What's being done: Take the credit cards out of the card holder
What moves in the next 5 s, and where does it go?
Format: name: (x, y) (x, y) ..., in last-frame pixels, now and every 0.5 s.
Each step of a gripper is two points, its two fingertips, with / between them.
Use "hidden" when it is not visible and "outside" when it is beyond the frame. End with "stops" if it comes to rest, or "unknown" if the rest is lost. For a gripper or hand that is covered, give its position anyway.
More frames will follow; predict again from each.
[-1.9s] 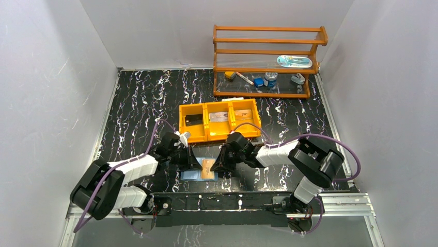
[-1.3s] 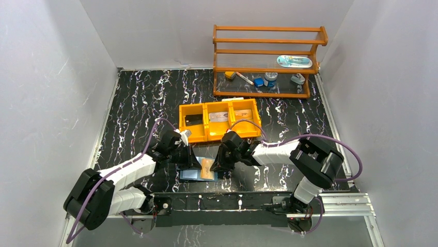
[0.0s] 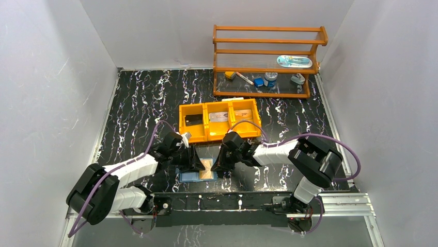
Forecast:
robot's left gripper: (200, 171)/(205, 169) (203, 171)/(204, 170) (204, 170)/(205, 170) (205, 170)/(206, 170) (203, 170)/(203, 170) (201, 163)/(201, 163) (194, 165)/(194, 165) (196, 167)/(196, 167) (193, 165)/(198, 164) (198, 162)/(204, 161) (200, 166)/(205, 164)
robot's right gripper: (212, 170)/(212, 170) (214, 169)/(214, 169) (214, 169)/(214, 169) (214, 169)/(214, 169) (210, 167)/(214, 169) (213, 166)/(213, 166) (214, 161)/(217, 161) (212, 160)/(212, 160) (210, 159)/(217, 159) (207, 162)/(213, 162) (207, 163)/(210, 164)

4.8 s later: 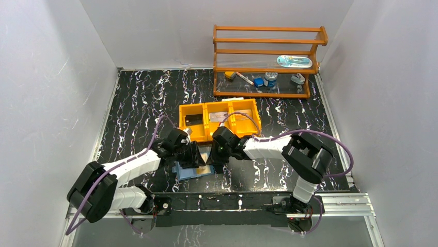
robot's left gripper: (200, 166)/(205, 165) (196, 164)/(201, 163) (196, 167)/(200, 165) (198, 167)/(199, 166) (198, 166)/(199, 165) (197, 165)/(197, 165) (195, 166)/(195, 166) (194, 165)/(194, 165) (194, 167)/(198, 166) stops

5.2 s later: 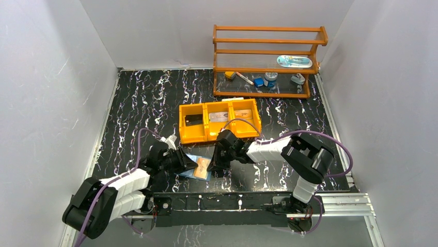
robot's left gripper: (197, 168)/(198, 167) (198, 167)/(198, 167) (200, 170)/(200, 170) (200, 175)/(200, 175) (199, 175)/(199, 175) (199, 174)/(202, 173) (201, 175)/(202, 173) (201, 174)/(202, 173) (201, 174)/(201, 174) (197, 167)/(197, 167) (189, 161)/(195, 160)

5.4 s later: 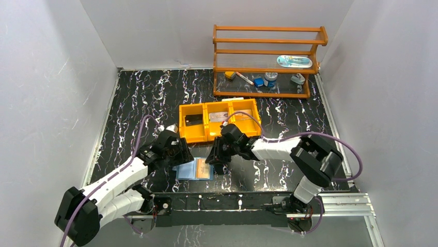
blue card holder: (195, 169) (196, 169) (197, 169) (201, 169) stops
robot's left gripper: (184, 161)/(193, 159) (181, 168)/(188, 166) (183, 168)/(185, 167) (186, 170)/(188, 169) (186, 170)/(188, 169) (186, 170)/(189, 169) (188, 170)/(189, 170) stops
robot's right gripper: (206, 162)/(210, 163) (207, 166)/(210, 167) (208, 166)/(208, 166) (202, 159)/(202, 159) (208, 164)/(213, 164) (209, 166)/(216, 167) (206, 167)/(212, 168) (198, 163)/(202, 164) (209, 163)/(217, 164) (211, 166)/(219, 167) (210, 165)/(215, 166)

